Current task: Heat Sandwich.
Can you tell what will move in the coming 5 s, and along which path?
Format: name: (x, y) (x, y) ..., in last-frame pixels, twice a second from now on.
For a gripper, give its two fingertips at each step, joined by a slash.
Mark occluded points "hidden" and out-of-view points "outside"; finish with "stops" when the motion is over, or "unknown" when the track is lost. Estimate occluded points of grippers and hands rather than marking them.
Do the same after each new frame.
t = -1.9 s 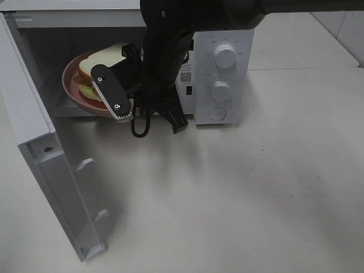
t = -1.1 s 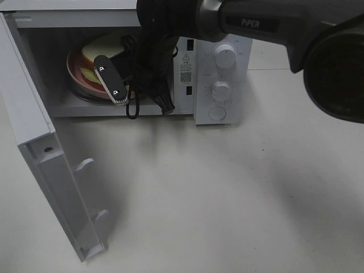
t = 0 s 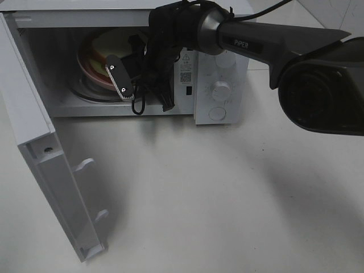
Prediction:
pink plate with sandwich: (118, 59) (125, 60) (128, 67) stops
right gripper: (146, 63)/(148, 70) (146, 65)/(148, 72) (146, 69)/(149, 80) (145, 62)/(151, 88) (146, 64)/(155, 104) (152, 76)/(163, 120) (172, 83)/(182, 126) (211, 83)/(222, 120) (251, 83)/(262, 114) outside outside

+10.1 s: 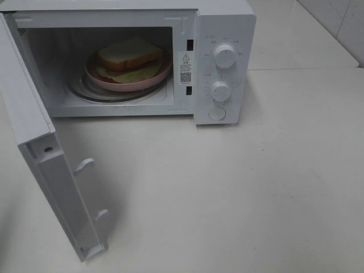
white microwave door: (41, 138) (41, 138) (41, 138) (42, 137) (44, 136) (46, 134) (75, 110) (99, 87) (103, 79) (104, 73) (104, 71)
left gripper: outside outside outside outside outside (9, 99)/(13, 102) (38, 84)/(43, 87) (70, 67)/(74, 69) (98, 65)/(102, 67) (125, 65)/(130, 66) (132, 63)/(137, 64)

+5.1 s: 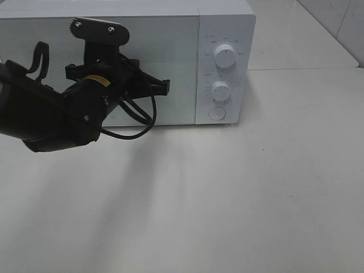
left gripper: (133, 63)/(138, 64) (142, 67)/(147, 68) (143, 67)/(148, 69) (138, 65)/(143, 66) (130, 66)/(135, 68) (113, 75)/(118, 78) (32, 70)/(36, 74) outside outside outside outside

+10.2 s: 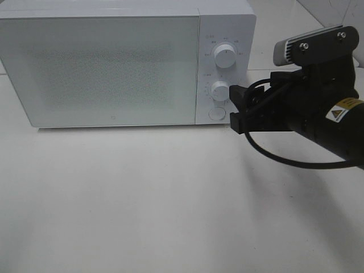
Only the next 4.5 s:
right gripper: (233, 91)/(274, 77) (220, 99)/(262, 91) (207, 94)/(249, 90) (203, 101)/(244, 97) (194, 100)/(237, 96) (197, 97)/(239, 94) (203, 95)/(238, 92) (209, 93)/(232, 92) (213, 88)/(228, 95) (220, 84)/(221, 98)

